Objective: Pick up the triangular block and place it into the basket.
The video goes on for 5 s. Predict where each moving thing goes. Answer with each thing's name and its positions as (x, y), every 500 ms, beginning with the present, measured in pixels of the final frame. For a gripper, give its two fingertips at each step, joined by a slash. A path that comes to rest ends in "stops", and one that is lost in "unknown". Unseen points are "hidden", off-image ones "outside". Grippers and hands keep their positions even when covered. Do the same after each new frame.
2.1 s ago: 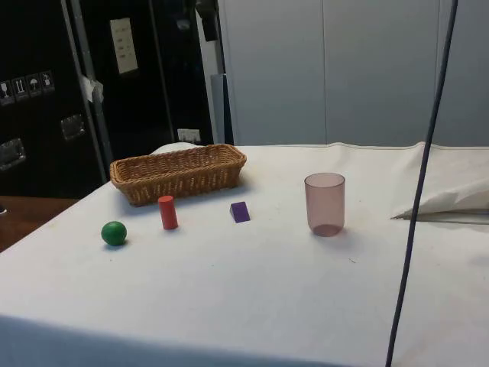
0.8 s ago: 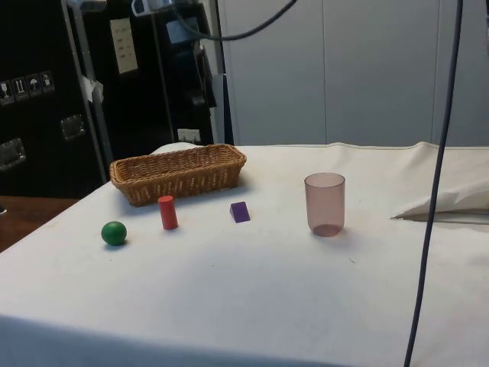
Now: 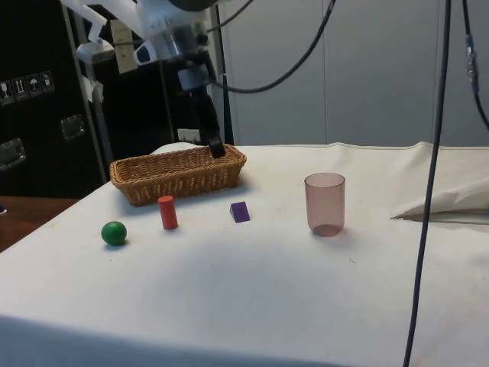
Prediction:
black two-finger gripper: (209, 147)/(219, 157) (215, 161)/(227, 171) (219, 168)/(235, 176) (217, 169)/(239, 176) (207, 171)/(233, 180) (204, 174)/(234, 182) (213, 175)/(244, 183) (220, 176)/(253, 184) (220, 182)/(257, 190) (218, 187)/(257, 193) (214, 192)/(256, 197)

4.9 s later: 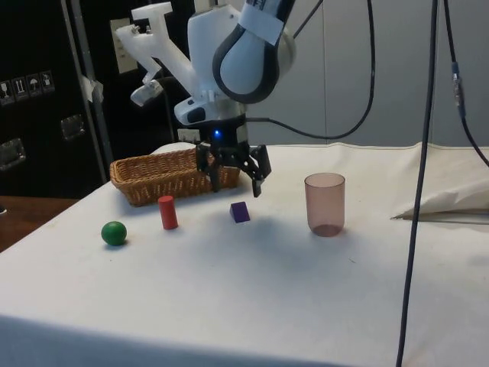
black two-finger gripper: (215, 191)/(257, 196) (209, 195)/(253, 200) (207, 196)/(252, 200) (206, 202)/(252, 204) (213, 200)/(260, 201) (216, 201)/(265, 202) (218, 204)/(266, 202) (219, 206)/(267, 202) stops

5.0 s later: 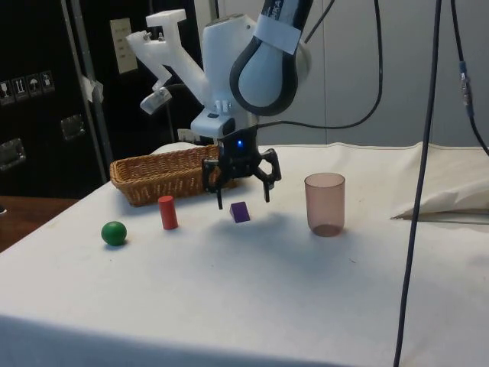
purple triangular block: (240, 212) (240, 212) (239, 206) (236, 192) (227, 169) (214, 156) (199, 152) (184, 148) (182, 151) (184, 157) (190, 159)
black two-finger gripper: (221, 209)/(267, 202) (225, 214)/(262, 209) (227, 212)/(256, 207) (226, 198)/(248, 194) (218, 175)/(237, 172) (204, 161)/(223, 159) (190, 157)/(208, 154) (175, 152)/(193, 150) (169, 157)/(191, 154) (165, 163)/(193, 160) (158, 164)/(199, 159)

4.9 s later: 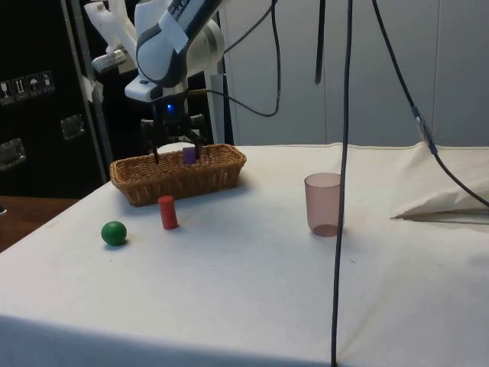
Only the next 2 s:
purple triangular block: (189, 155) (190, 171) stops
black two-finger gripper: (157, 164)/(199, 159) (158, 161)/(199, 157) (155, 145)/(199, 141) (150, 122)/(193, 119) (147, 98)/(191, 93)

